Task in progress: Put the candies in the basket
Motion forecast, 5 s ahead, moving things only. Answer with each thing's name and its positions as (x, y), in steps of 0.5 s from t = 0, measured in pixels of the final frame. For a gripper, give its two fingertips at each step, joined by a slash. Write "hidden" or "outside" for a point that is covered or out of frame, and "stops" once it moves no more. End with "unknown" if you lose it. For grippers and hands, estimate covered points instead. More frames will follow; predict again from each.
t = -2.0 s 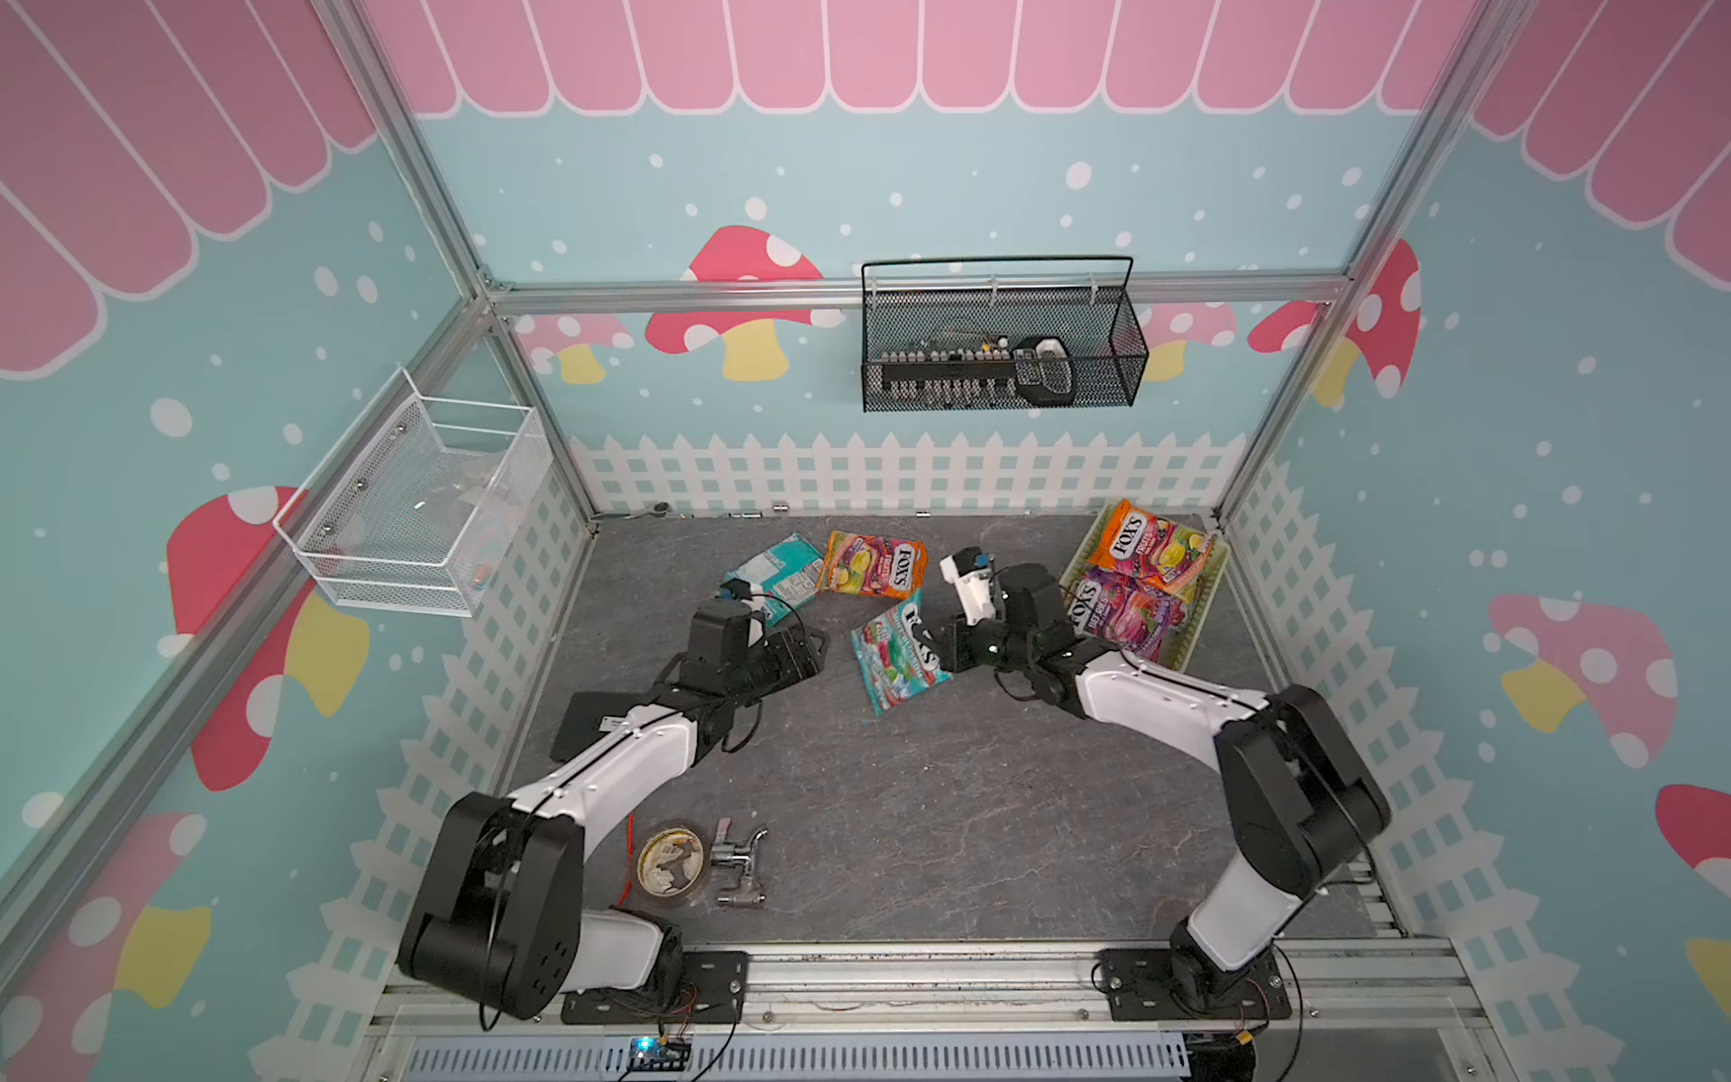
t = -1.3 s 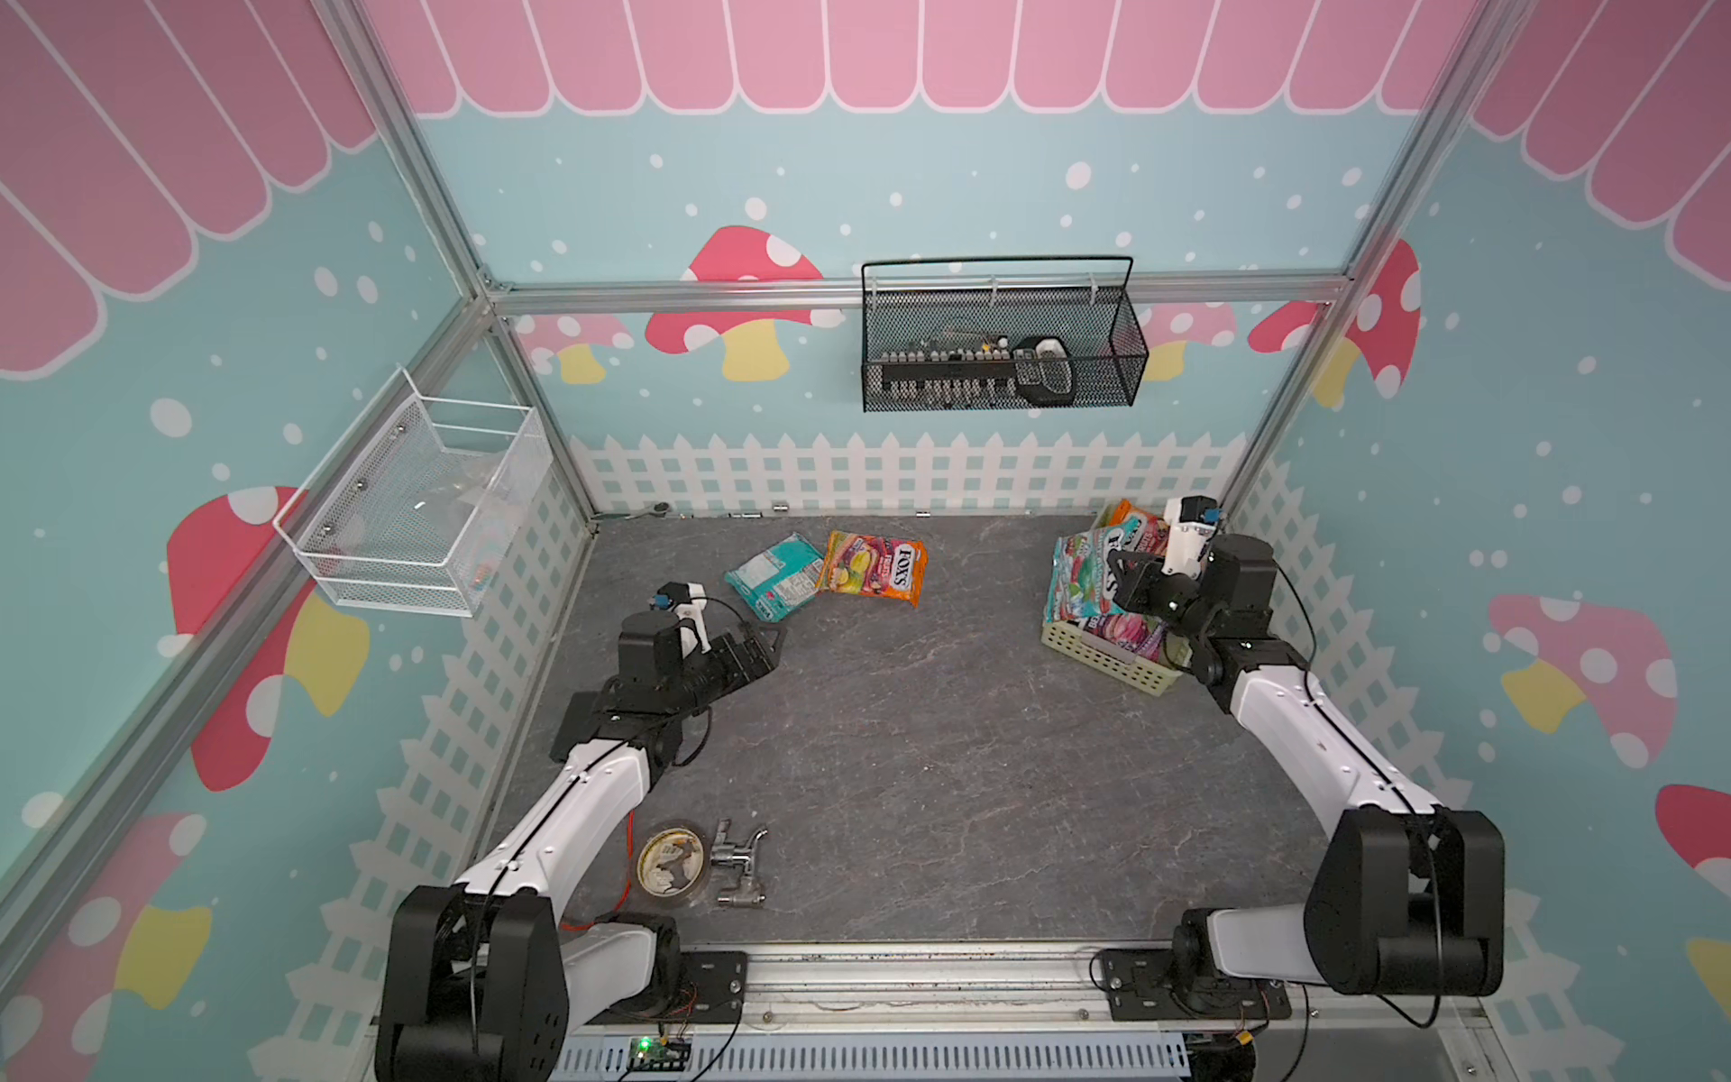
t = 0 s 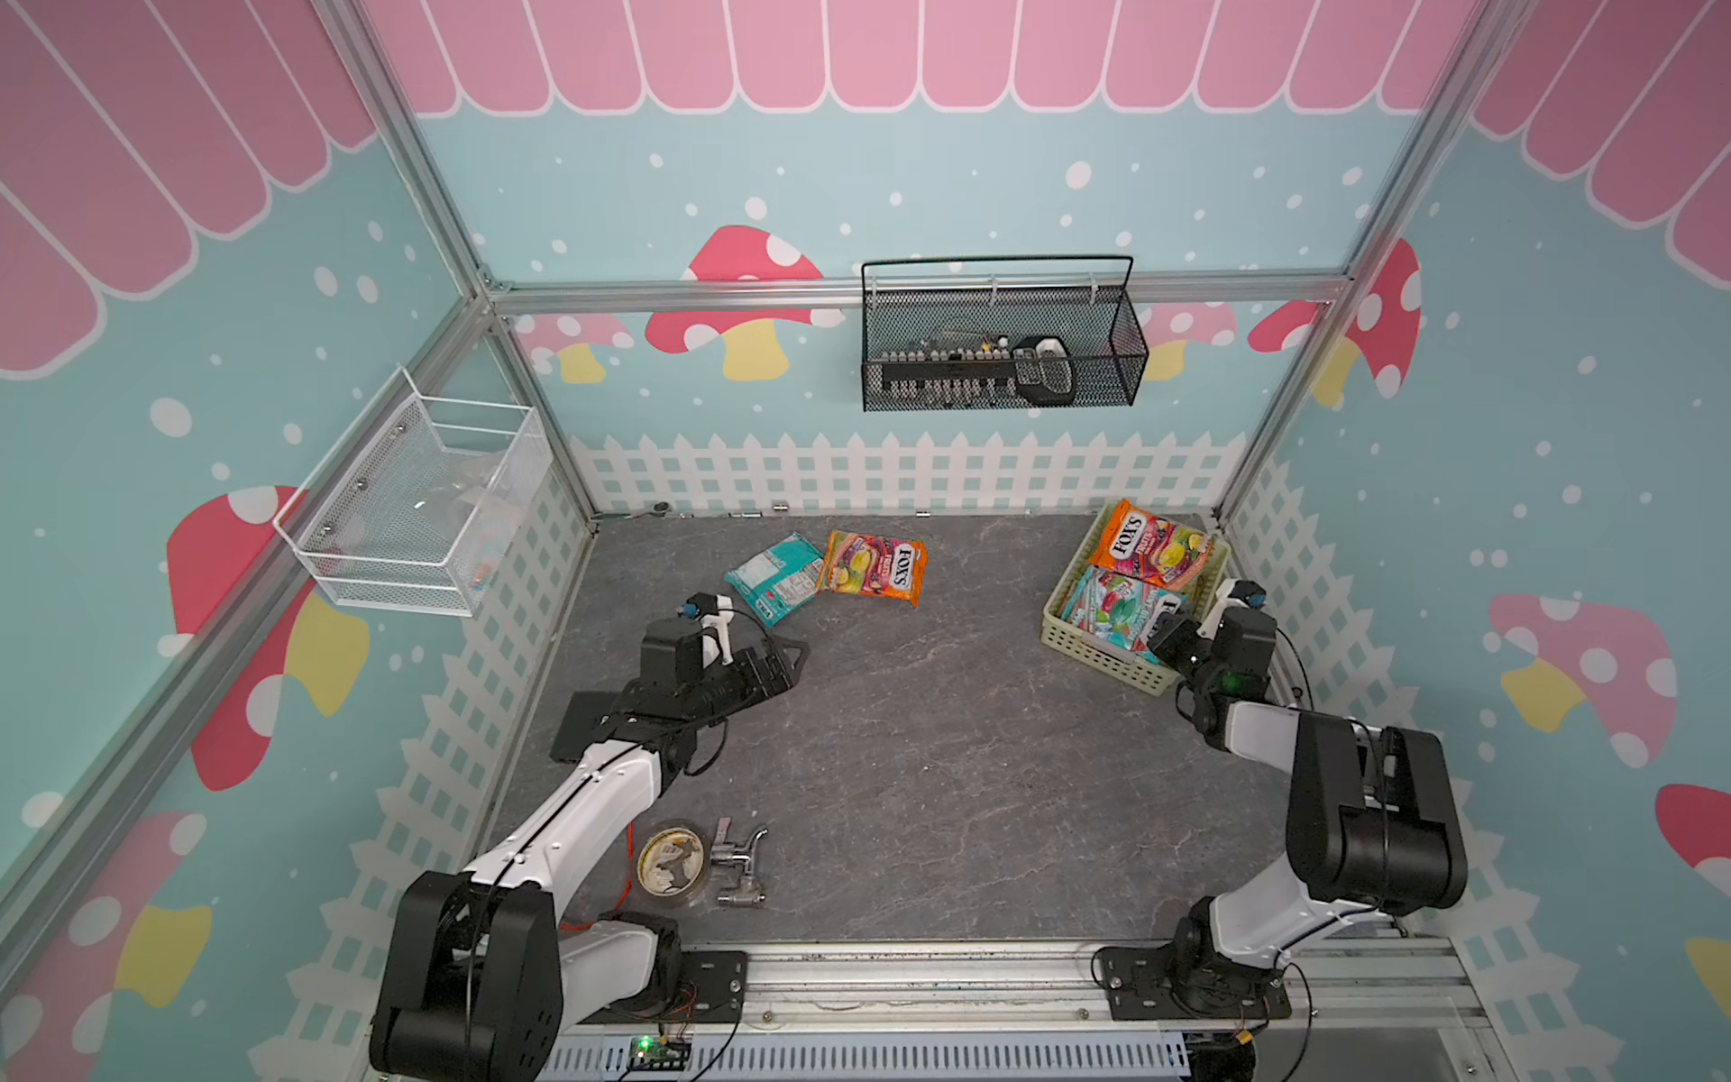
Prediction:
teal Fox's candy bag: (776, 576) (777, 576) (780, 576) (782, 577) (782, 578) (782, 579) (782, 579) (782, 577) (799, 596) (824, 623) (834, 629)
robot's left gripper: (759, 671)/(807, 649) (744, 649)/(789, 625) (737, 598)/(762, 581) (740, 618)/(759, 603) (749, 593)/(751, 591) (757, 577)/(759, 575) (744, 624)/(757, 610) (748, 603)/(758, 592) (761, 602)/(762, 600) (831, 613)/(833, 612) (835, 624)/(837, 623)
robot's right gripper: (1164, 618)/(1167, 620) (1157, 593)/(1189, 613) (1067, 589)/(1118, 602) (1028, 601)/(1079, 610) (1009, 605)/(1061, 609) (924, 655)/(973, 634) (905, 660)/(954, 635) (900, 649)/(949, 625) (886, 663)/(933, 636) (820, 688)/(866, 644) (838, 656)/(855, 641)

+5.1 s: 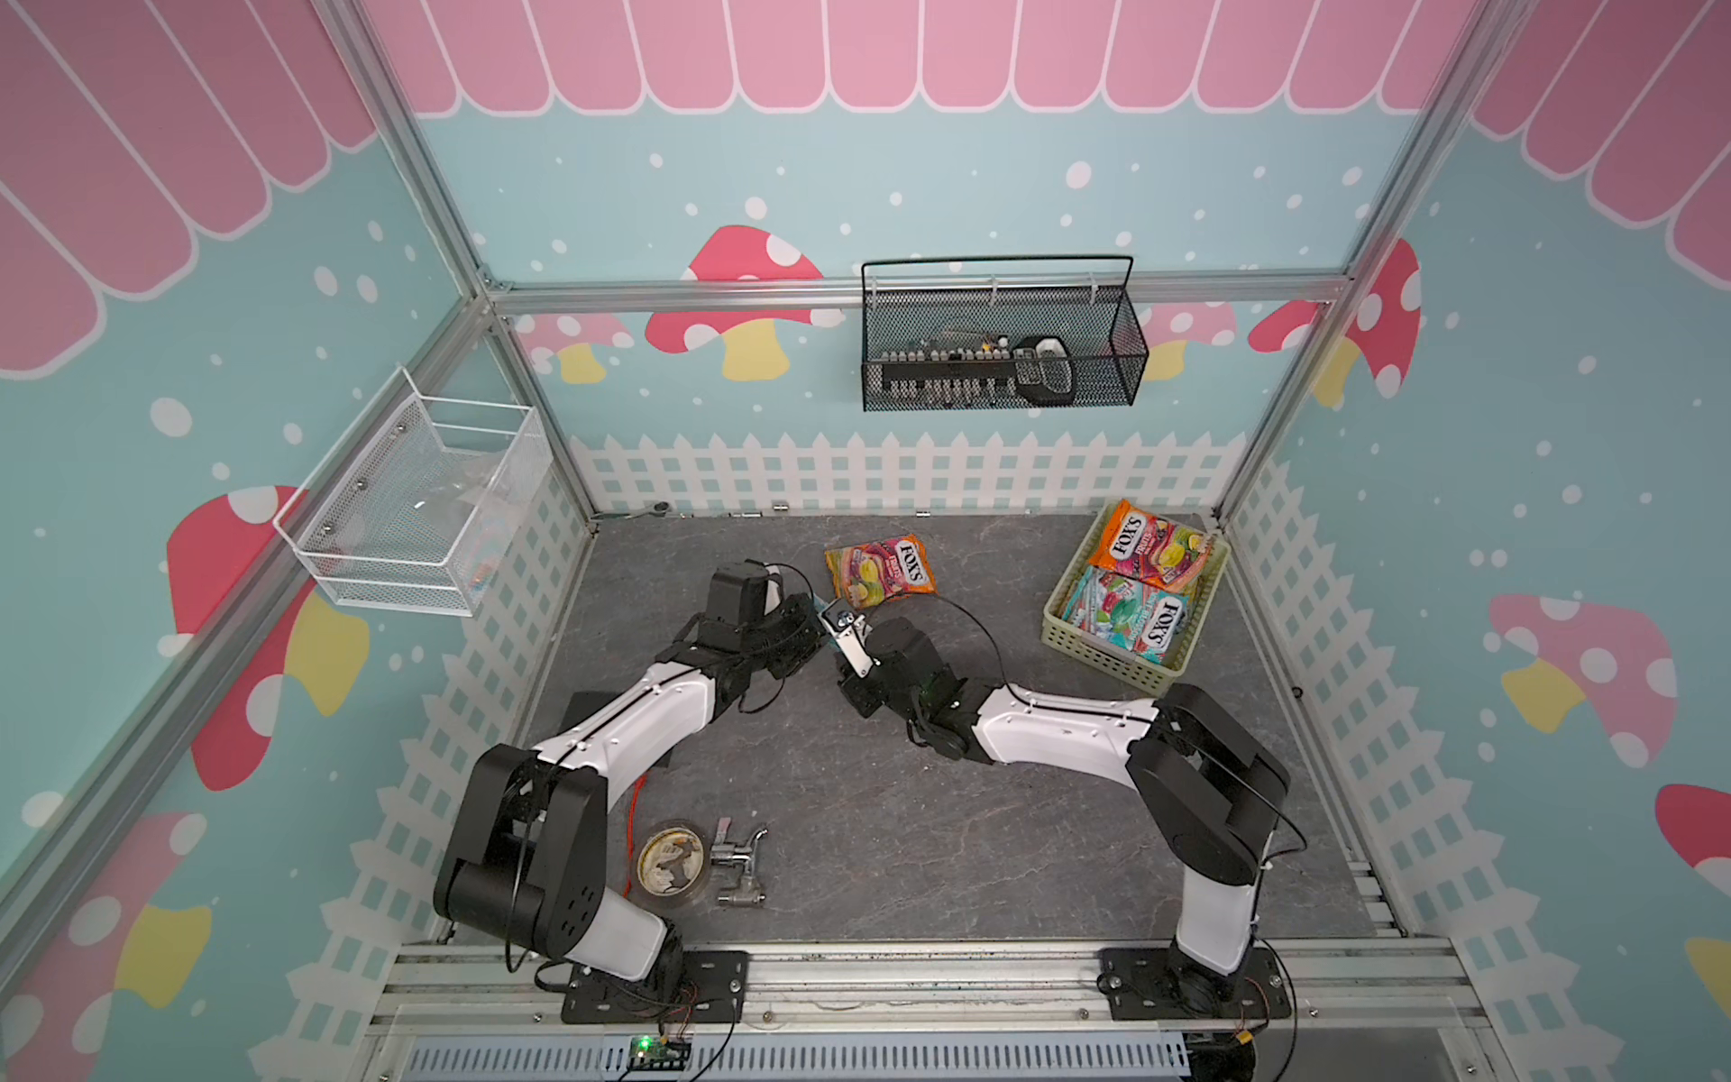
teal Fox's candy bag: (836, 630) (838, 630) (872, 621) (981, 575) (1104, 515) (1144, 514) (1144, 545) (1143, 560) stops
robot's left gripper: (834, 625)/(836, 623) (833, 625)/(834, 623) (804, 620)/(825, 598) (742, 585)/(790, 556) (775, 604)/(827, 584) (776, 601)/(829, 583) (774, 602)/(829, 585) (767, 613)/(823, 594) (810, 616)/(829, 607) (845, 590)/(849, 588) (843, 604)/(846, 604)
robot's right gripper: (838, 655)/(853, 641) (830, 648)/(849, 630) (844, 633)/(846, 632) (1011, 542)/(1013, 541) (1121, 485)/(1123, 485) (1140, 477)/(1142, 477) (1182, 572)/(1184, 573) (1173, 557)/(1195, 575) (1129, 560)/(1170, 582) (968, 568)/(1005, 569) (926, 574)/(958, 575)

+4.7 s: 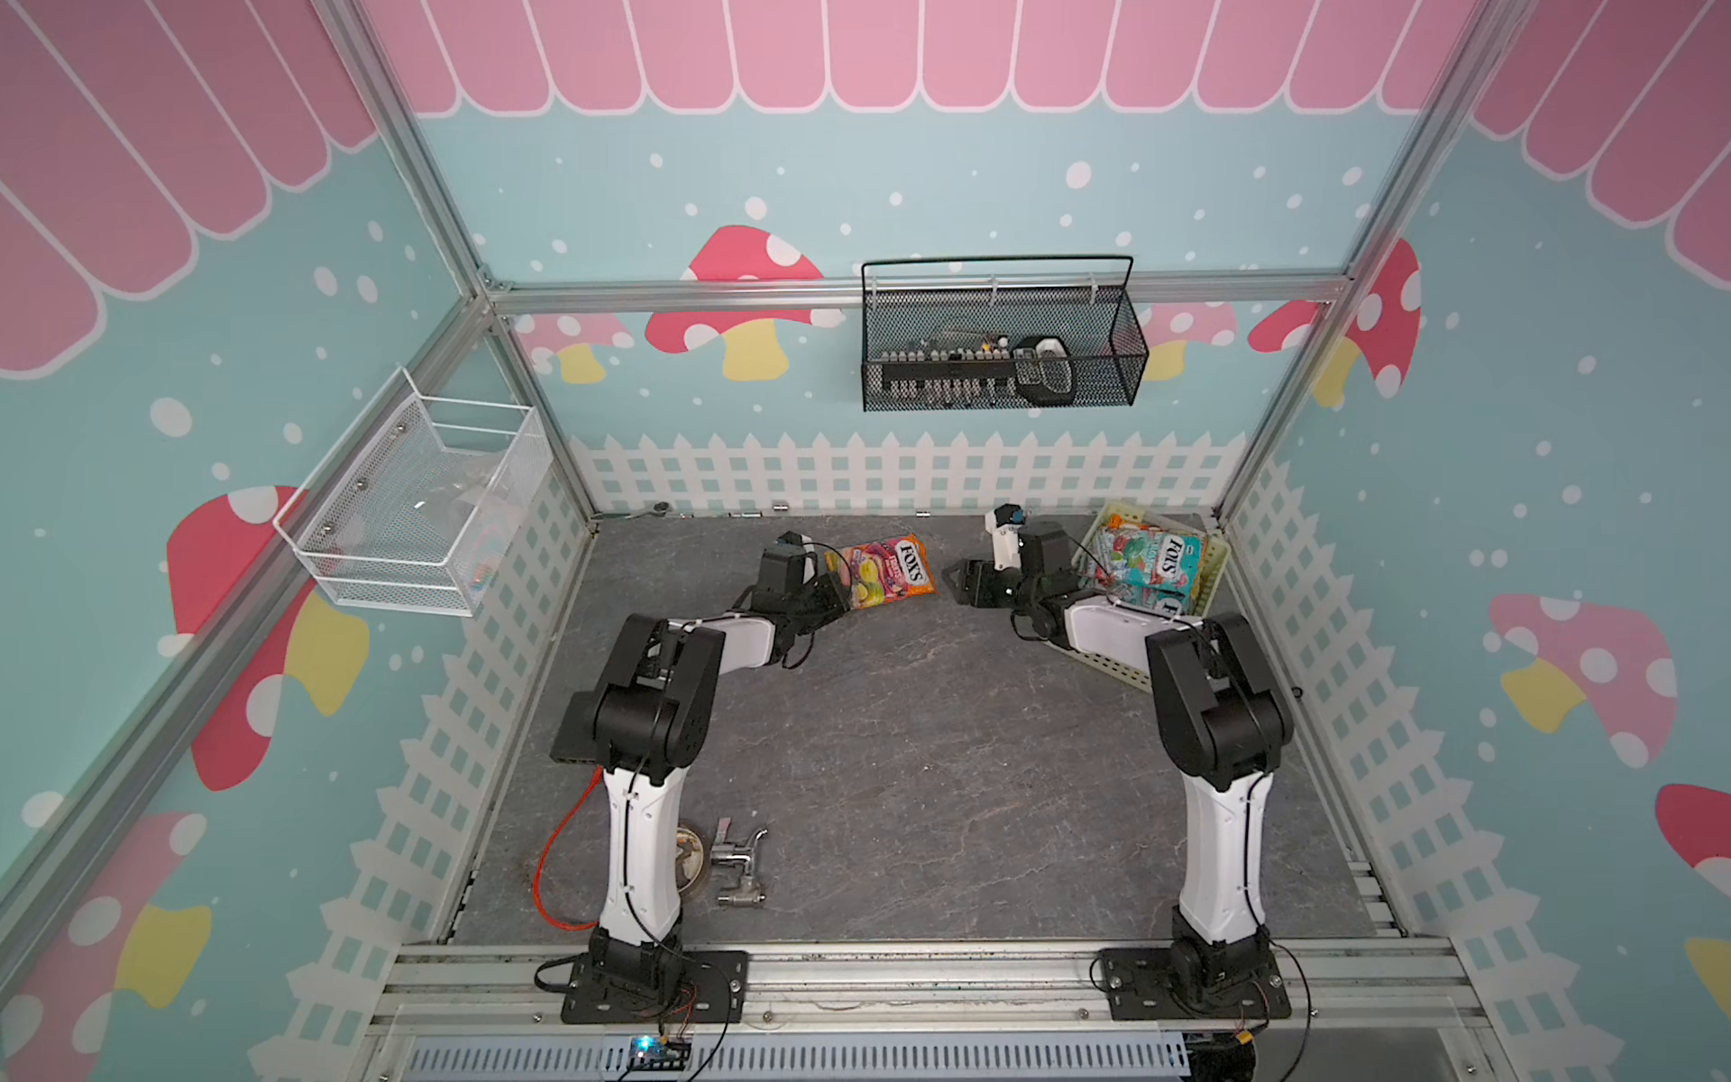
orange Fox's candy bag: (879, 571) (876, 573) (886, 583) (896, 593) (969, 567) (1076, 571) (1107, 582) (1117, 593) (1128, 603) stops
robot's left gripper: (848, 592)/(850, 591) (842, 605)/(844, 604) (841, 606)/(843, 605) (837, 627)/(839, 626) (842, 612)/(858, 605) (852, 631)/(874, 626) (847, 623)/(872, 620) (848, 626)/(875, 624) (846, 625)/(876, 623) (819, 606)/(871, 607) (752, 645)/(820, 659)
robot's right gripper: (944, 572)/(980, 573) (913, 579)/(943, 578) (908, 582)/(920, 583) (922, 599)/(924, 599) (975, 570)/(976, 570) (1098, 542)/(1100, 542) (1136, 612)/(1138, 613) (1154, 628)/(1156, 629) (1150, 633)/(1162, 638) (1139, 602)/(1189, 617) (1128, 667)/(1199, 668)

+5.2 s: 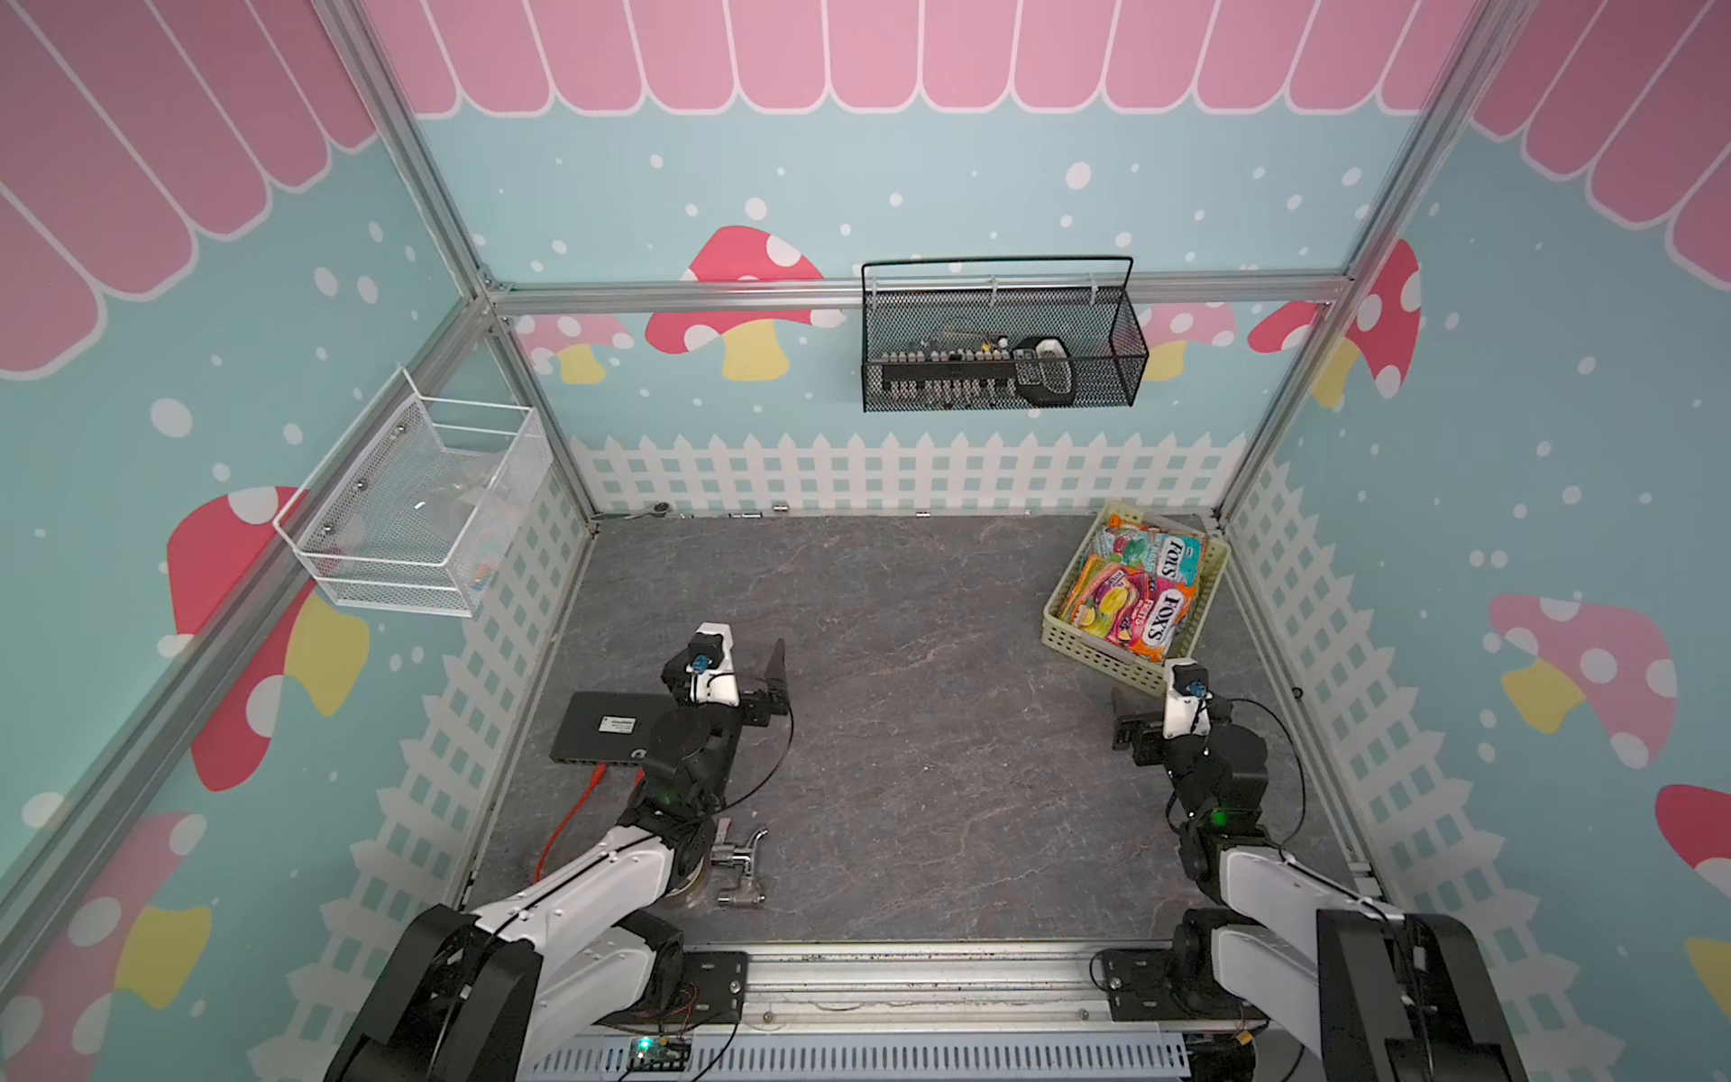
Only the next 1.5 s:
robot's left gripper: (707, 637)/(781, 643) (678, 649)/(749, 650) (676, 632)/(744, 634) (678, 635)/(745, 637)
robot's right gripper: (1115, 690)/(1184, 684) (1102, 671)/(1169, 657) (1109, 650)/(1178, 639) (1110, 653)/(1178, 643)

